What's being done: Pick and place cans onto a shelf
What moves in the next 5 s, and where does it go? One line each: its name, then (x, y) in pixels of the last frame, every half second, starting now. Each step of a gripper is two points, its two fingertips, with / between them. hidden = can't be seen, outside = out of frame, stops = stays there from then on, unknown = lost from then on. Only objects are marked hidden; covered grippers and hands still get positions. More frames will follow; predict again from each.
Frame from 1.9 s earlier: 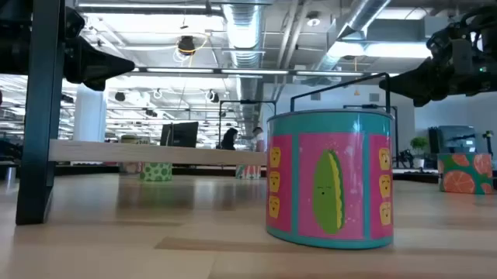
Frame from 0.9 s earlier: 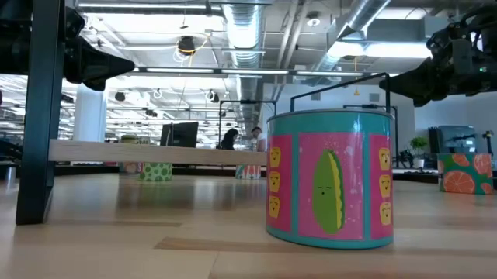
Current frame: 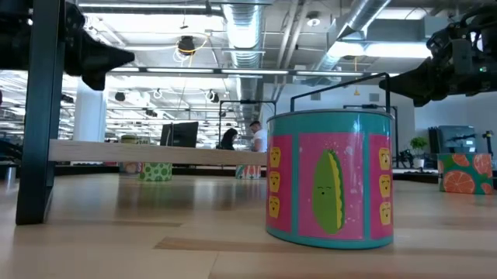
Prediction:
green peas can: (156, 167) (156, 167) (156, 167) (156, 167) (156, 167) (156, 167) (158, 161) (160, 112) (160, 100) stops
robot's left gripper: (133, 54)/(133, 54) (131, 23)/(131, 23) (131, 1)/(131, 1) (146, 58)/(146, 58) (151, 129)/(152, 129) (162, 154)/(162, 153) (161, 154)/(161, 154) (159, 92)/(159, 92) (168, 84)/(167, 84) (158, 96)/(158, 96) (175, 76)/(175, 76)

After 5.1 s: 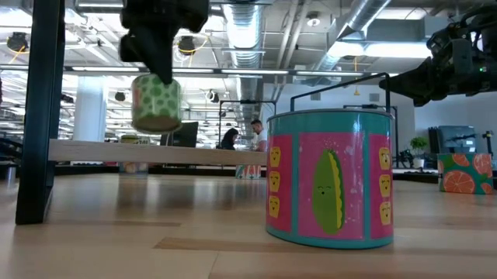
green peas can: (156, 104) (136, 113) (128, 116) (128, 118) (127, 124) stops
robot's left gripper: (168, 85)/(168, 84) (160, 102)/(160, 102) (146, 101)/(146, 101) (145, 105)/(146, 104) (145, 105)/(148, 104) (158, 90)/(161, 88) outside outside (199, 20)/(199, 20) (195, 40)/(195, 40) (195, 41)/(195, 41)
robot's right gripper: (380, 87)/(379, 88) (380, 86)/(379, 87) (380, 86)/(379, 87) (380, 86)/(379, 88) (380, 86)/(379, 88) (380, 86)/(379, 88) (380, 86)/(379, 88) (380, 86)/(379, 88) (383, 45)/(382, 48) (385, 81)/(386, 82) (368, 107)/(369, 107)

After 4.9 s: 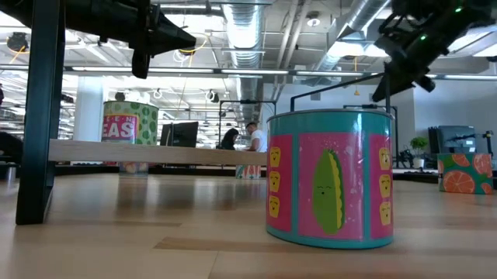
tall red and yellow corn can: hidden hidden hidden hidden (366, 111) (342, 70) (286, 26) (232, 69) (200, 101) (194, 112) (193, 112)
robot's left gripper: (195, 41)/(195, 41) (195, 42)/(195, 42) (194, 47)/(194, 47) (193, 50)/(193, 50) (193, 49)/(193, 49) (189, 57)/(189, 57) (172, 57)/(172, 57) (169, 61)/(169, 61) (168, 66)/(168, 66) stops
robot's right gripper: (370, 100)/(370, 100) (363, 118)/(366, 119) (357, 140)/(366, 141) (361, 146)/(361, 146) (364, 116)/(364, 116) (346, 42)/(346, 42) outside (236, 38)/(236, 38) (200, 66)/(200, 66) (199, 78)/(199, 78) (197, 79)/(198, 79)

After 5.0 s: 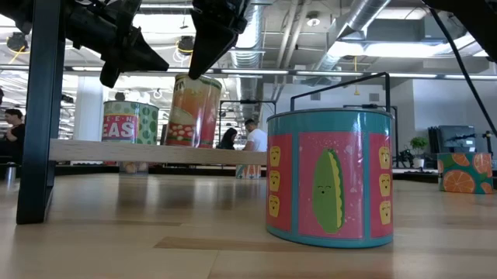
robot's left gripper: (168, 67)/(168, 67) (168, 67)/(168, 67) (168, 67)/(168, 67) (169, 66)/(169, 66) (169, 65)/(169, 65) (168, 68)/(168, 68) (168, 72)/(168, 72) (167, 73)/(167, 73) (169, 83)/(169, 83) (171, 87)/(171, 87) (172, 87)/(172, 87)
robot's right gripper: (197, 79)/(198, 79) (191, 76)/(193, 77) (217, 56)/(218, 58) outside outside outside (332, 9)/(332, 9) (432, 59)/(432, 59) (458, 98)/(458, 98) (467, 133)/(473, 134) (460, 160)/(463, 155)

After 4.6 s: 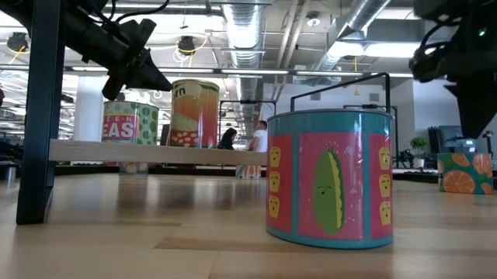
teal can with orange slices: (465, 173) (473, 173) (481, 174) (495, 139) (415, 166) hidden (307, 70) (289, 86) (260, 114) (243, 131) (243, 130)
robot's right gripper: (467, 140)/(473, 139) (457, 163)/(459, 158) (485, 162)/(485, 162) outside (399, 139)/(399, 139) (330, 141)/(330, 142) (336, 60)/(336, 60) (257, 73)/(257, 74) (248, 117)/(248, 117) (239, 115)/(240, 116) (230, 113)/(233, 114)

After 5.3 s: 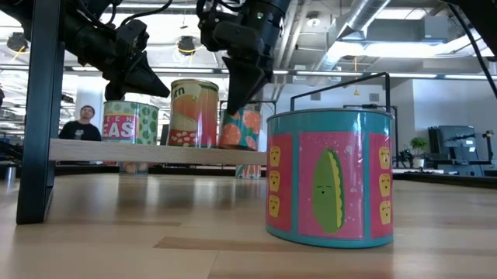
robot's right gripper: (233, 114)/(235, 115) (236, 115)/(240, 117) (246, 65)/(248, 68) (283, 18)/(284, 19) outside outside outside outside outside outside (386, 100)/(386, 100)

